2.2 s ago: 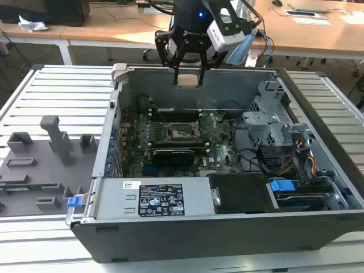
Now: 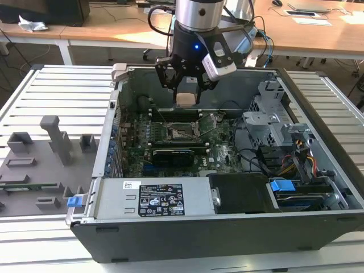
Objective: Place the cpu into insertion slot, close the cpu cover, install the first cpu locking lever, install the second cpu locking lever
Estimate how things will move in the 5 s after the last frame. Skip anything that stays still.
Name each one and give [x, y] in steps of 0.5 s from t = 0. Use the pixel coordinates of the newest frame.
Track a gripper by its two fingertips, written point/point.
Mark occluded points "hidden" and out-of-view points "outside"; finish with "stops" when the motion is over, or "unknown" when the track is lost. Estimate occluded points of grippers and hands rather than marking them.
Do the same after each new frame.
square silver cpu: [185, 100] [185, 103] [185, 106] [185, 108] [185, 108] [186, 109] [186, 110] [186, 110] stops
gripper: [196, 103]/[176, 102] [195, 108]/[176, 108] [195, 110]/[176, 109] [196, 111]/[177, 109] [196, 112]/[177, 109] [196, 113]/[178, 109] [197, 114]/[179, 109] [197, 116]/[180, 109] [197, 118]/[182, 110] stops

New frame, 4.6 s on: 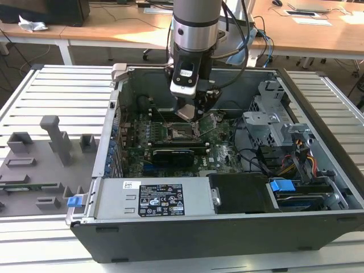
square silver cpu: [186, 113] [186, 113] [186, 116] [186, 119] [187, 122] [187, 125] stops
gripper: [197, 119]/[183, 110] [197, 121]/[184, 111] [197, 123]/[185, 112] [196, 127]/[186, 116] [195, 131]/[187, 119] [194, 134]/[188, 121] [194, 135]/[189, 123] [193, 135]/[189, 123] stops

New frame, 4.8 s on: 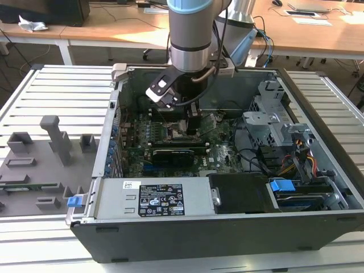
gripper: [192, 135]/[189, 122] [190, 134]/[188, 122] [188, 134]/[186, 122] [186, 135]/[185, 123] [186, 135]/[184, 123] [185, 137]/[183, 125] stops

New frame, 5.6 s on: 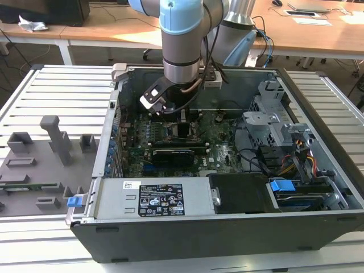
gripper: [184, 139]/[182, 125] [184, 139]/[182, 125] [184, 139]/[182, 125] [184, 137]/[183, 123] [184, 135]/[183, 126] [184, 132]/[183, 128] [183, 131]/[183, 131] stops

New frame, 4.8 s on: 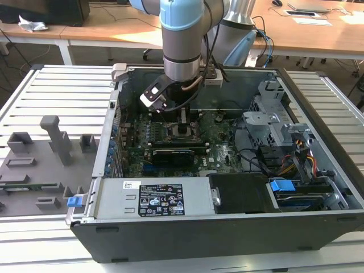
gripper: [183, 133]/[183, 133] [184, 129]/[184, 129] [185, 122]/[184, 122] [185, 120]/[185, 120] [185, 120]/[185, 120] [185, 121]/[185, 120] [185, 118]/[185, 117] [185, 115]/[185, 115] [188, 115]/[188, 115] [192, 115]/[192, 115] [195, 115]/[195, 115]

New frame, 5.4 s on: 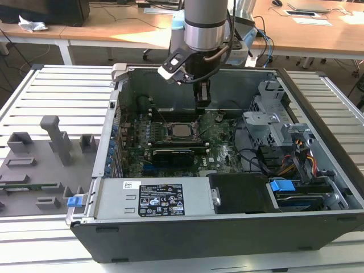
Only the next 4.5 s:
gripper: [200, 115]/[200, 115] [205, 115]/[205, 115] [212, 115]/[212, 114] [219, 115]/[219, 114] [221, 117]/[221, 117] [220, 120]/[220, 120] [220, 121]/[220, 121] [215, 122]/[215, 121] [210, 122]/[210, 121] [210, 122]/[210, 121]

